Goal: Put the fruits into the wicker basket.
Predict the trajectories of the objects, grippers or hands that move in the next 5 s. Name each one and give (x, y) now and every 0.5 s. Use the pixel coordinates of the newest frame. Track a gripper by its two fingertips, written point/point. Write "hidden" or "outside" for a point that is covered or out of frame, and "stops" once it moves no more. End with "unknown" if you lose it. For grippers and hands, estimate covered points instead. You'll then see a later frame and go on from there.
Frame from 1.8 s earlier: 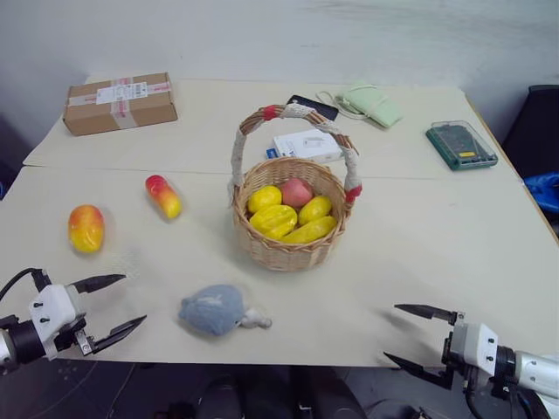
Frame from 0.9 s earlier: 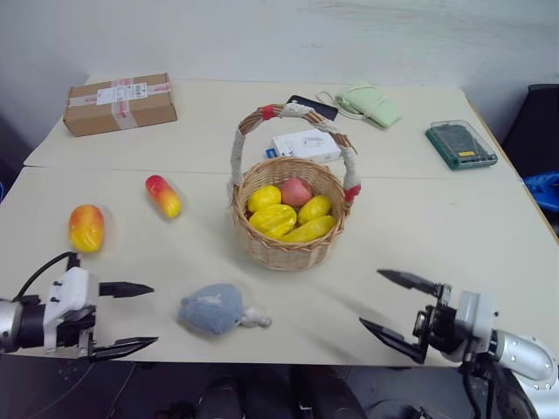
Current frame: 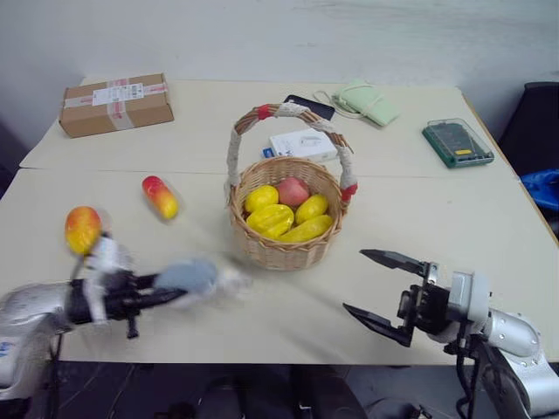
plump orange mango: (86, 229) (86, 229) (86, 229) (86, 229) (86, 229) (89, 221) (102, 207) (193, 196) (272, 203) (270, 210) (270, 210)
left gripper: (177, 275)/(188, 292) outside outside outside (59, 219)/(68, 219) (95, 218)/(106, 219) (107, 200)/(122, 212) (188, 184)/(204, 213) (250, 176)/(262, 213) (136, 177)/(157, 196) (81, 213)/(91, 215)
right gripper: (359, 251)/(342, 304) (342, 194)/(321, 247) (342, 199)/(321, 251) (342, 203)/(322, 255) (343, 214)/(326, 266) (351, 227)/(334, 279) (362, 231)/(342, 279) (388, 233)/(362, 276) (407, 222)/(373, 264) (379, 198)/(347, 246) (342, 179)/(317, 234)

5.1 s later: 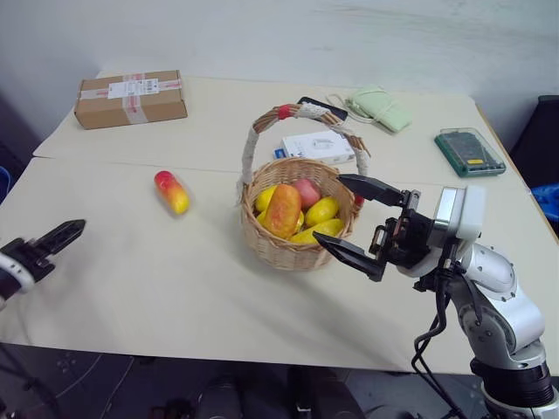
plump orange mango: (270, 210) (270, 210) (270, 210) (270, 210) (270, 210) (270, 210) (270, 210) (270, 210) (267, 215) (415, 162) (454, 190)
long red-yellow mango: (163, 196) (163, 196) (171, 193) (131, 152) (285, 208) (300, 220) (299, 218) (299, 218) (299, 228) (438, 194) (476, 215)
wicker fruit basket: (291, 208) (291, 208) (291, 208) (291, 208) (291, 208) (291, 208) (291, 208) (291, 208) (286, 210) (444, 175) (469, 201)
left gripper: (79, 221)/(86, 221) (159, 182)/(172, 185) (168, 181)/(185, 187) (135, 137)/(152, 157) (287, 194)/(299, 224) (291, 179)/(299, 223) (181, 205)/(187, 245) (189, 215)/(192, 258) (210, 210)/(215, 259) (233, 196)/(238, 239) (238, 192)/(242, 235)
right gripper: (336, 176)/(313, 232) (354, 198)/(328, 250) (361, 199)/(333, 250) (397, 190)/(363, 240) (409, 202)/(373, 249) (404, 220)/(369, 260) (417, 223)/(392, 259) (328, 163)/(317, 202) (315, 184)/(313, 194) (492, 162)/(482, 168) (511, 197)/(502, 198)

